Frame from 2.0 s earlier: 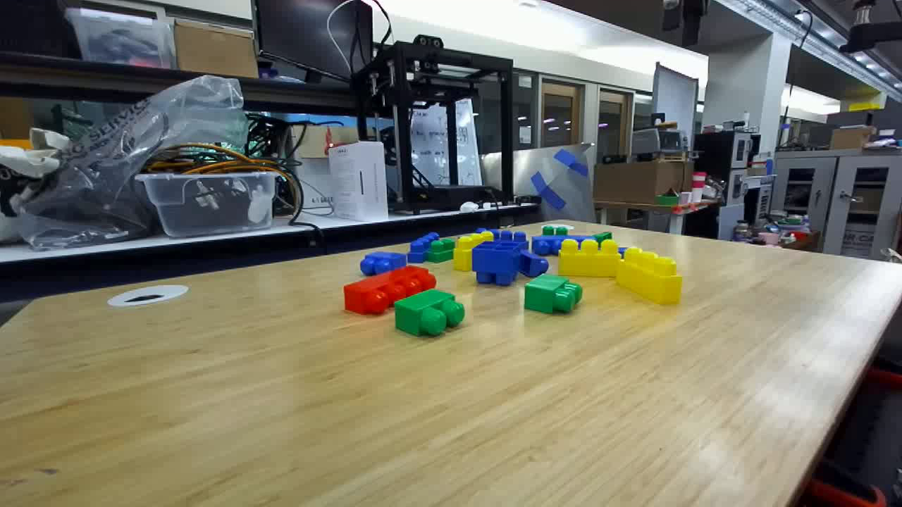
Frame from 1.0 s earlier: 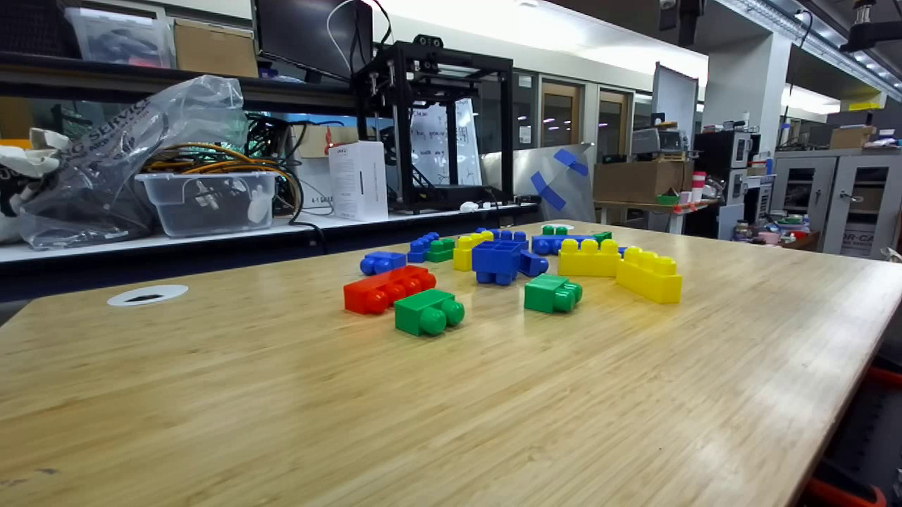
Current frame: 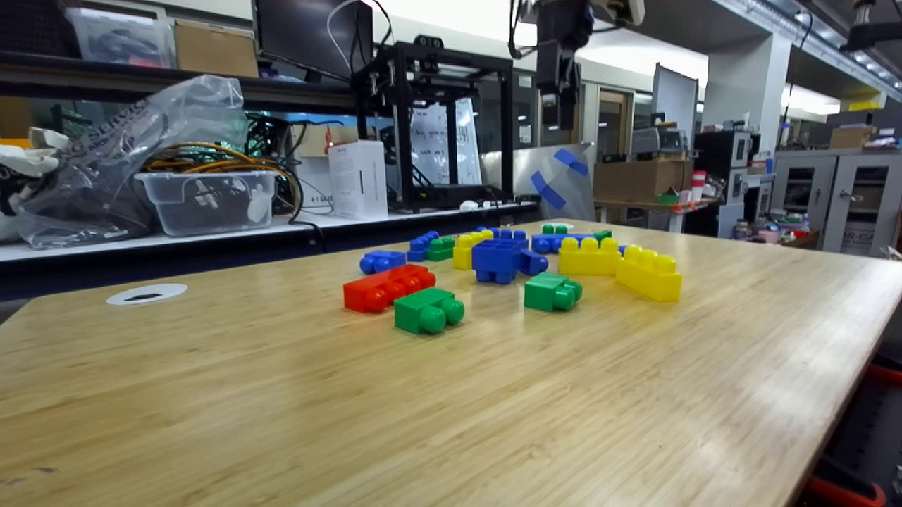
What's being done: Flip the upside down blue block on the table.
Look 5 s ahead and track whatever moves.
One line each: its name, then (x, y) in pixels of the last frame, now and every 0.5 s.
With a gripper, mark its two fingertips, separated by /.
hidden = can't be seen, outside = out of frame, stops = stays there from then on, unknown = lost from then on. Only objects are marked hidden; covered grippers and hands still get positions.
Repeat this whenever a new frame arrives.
gripper: (565, 130)/(551, 126) (519, 144)/(506, 146) (496, 162)/(480, 168) (492, 174)/(475, 180) (508, 193)/(490, 200) (529, 202)/(510, 207) (523, 207)/(506, 213) stops

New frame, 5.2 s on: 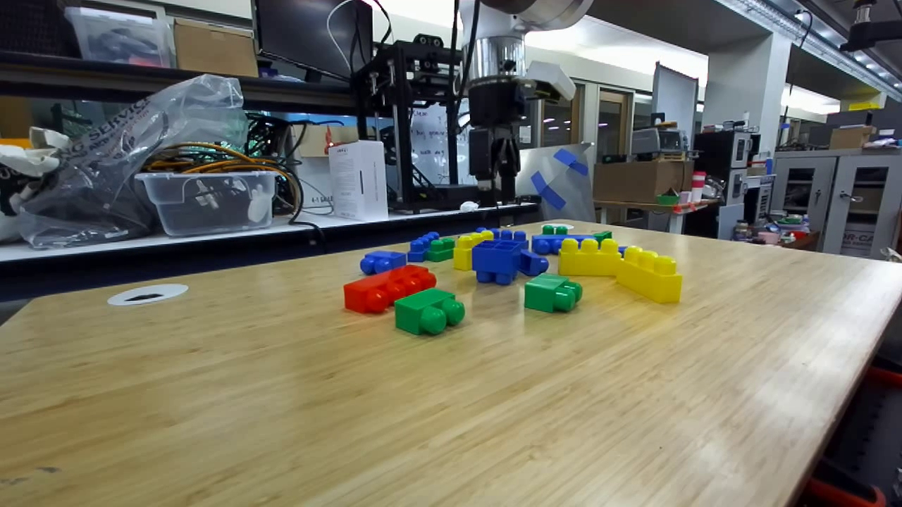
blue square four-stud block: (496, 263) (496, 263) (496, 263) (496, 263) (496, 263) (488, 252) (469, 227) (448, 188) (470, 198) (493, 208) (505, 216)
gripper: (507, 200)/(489, 206) (488, 225)/(472, 236) (487, 239)/(473, 251) (493, 240)/(477, 252) (494, 243)/(478, 256) (493, 255)/(482, 265) (464, 217)/(452, 223) (443, 183)/(438, 180) (440, 179)/(447, 170) (499, 214)/(520, 203) (489, 215)/(512, 202)

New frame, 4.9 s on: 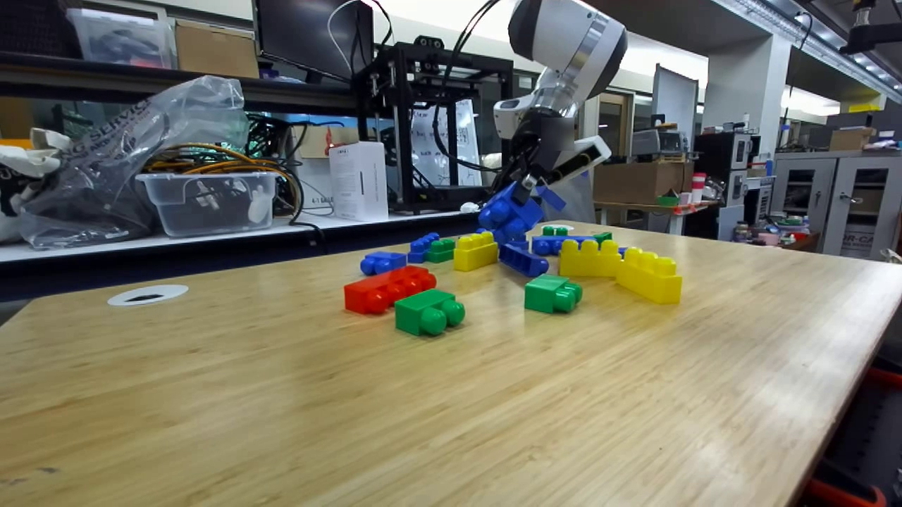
blue square four-stud block: (509, 215) (495, 219) (488, 220) (485, 220) (482, 220) (472, 231) (470, 243) (470, 249) (470, 253) (469, 261) (469, 266)
gripper: (494, 217)/(518, 205) (477, 217)/(502, 206) (471, 224)/(494, 214) (470, 223)/(494, 214) (468, 222)/(492, 213) (457, 226)/(480, 221) (457, 244)/(482, 241) (455, 242)/(481, 241) (453, 246)/(481, 246) (452, 258)/(479, 258) (450, 254)/(488, 254)

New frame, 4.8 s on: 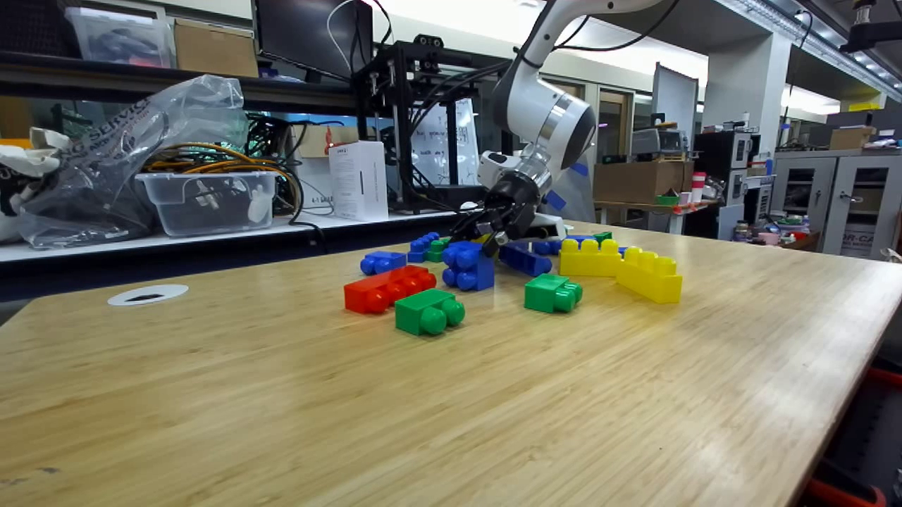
blue square four-stud block: (469, 266) (469, 266) (469, 266) (469, 266) (469, 266) (469, 266) (469, 266) (474, 267) (475, 267) (472, 249) (472, 230)
gripper: (450, 256)/(486, 256) (453, 251)/(490, 252) (442, 217)/(479, 216) (435, 197)/(473, 196) (438, 209)/(478, 210) (443, 225)/(482, 227) (450, 241)/(489, 244) (453, 253)/(491, 256) (456, 256)/(484, 259) (450, 237)/(477, 240) (457, 218)/(486, 220)

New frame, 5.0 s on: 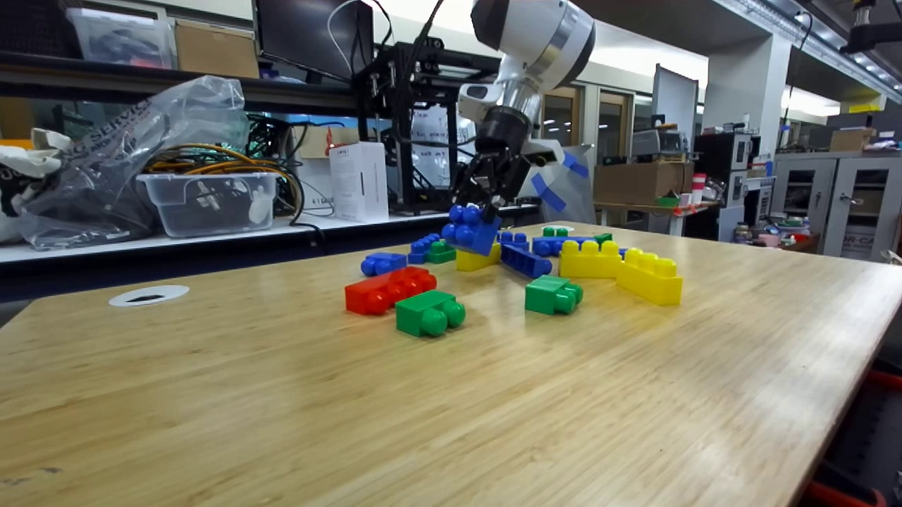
blue square four-stud block: (472, 230) (472, 235) (471, 248) (469, 254) (468, 261) (472, 265) (477, 267) stops
gripper: (457, 218)/(486, 220) (458, 225)/(492, 224) (455, 240)/(490, 239) (453, 249)/(488, 250) (453, 252)/(489, 253) (457, 256)/(493, 257) (464, 258)/(501, 261) (463, 258)/(505, 260) (454, 251)/(502, 255) (435, 223)/(481, 227) (431, 194)/(471, 201)

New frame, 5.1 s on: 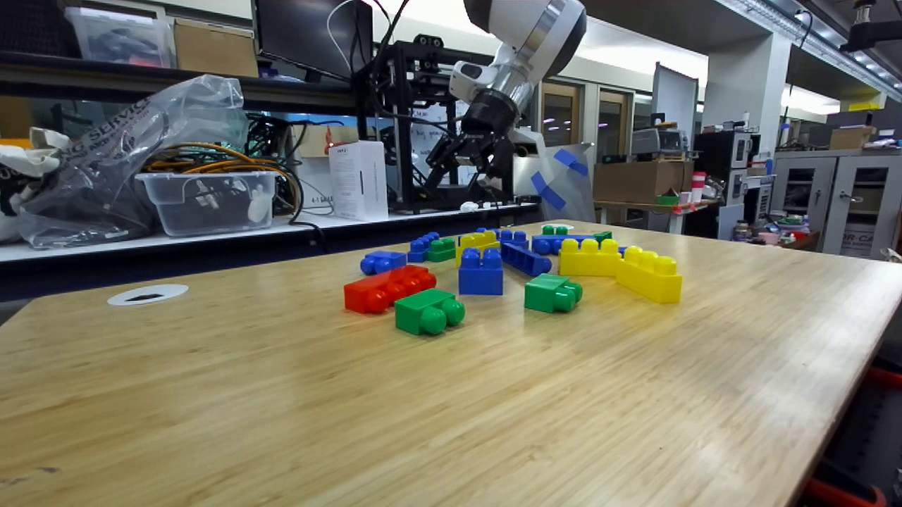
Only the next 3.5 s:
gripper: (432, 191)/(470, 199) (428, 167)/(446, 168) (434, 167)/(429, 163) (469, 188)/(450, 180) (499, 169)/(476, 160) (514, 144)/(492, 132) (551, 137)/(529, 129) (577, 128)/(555, 121)

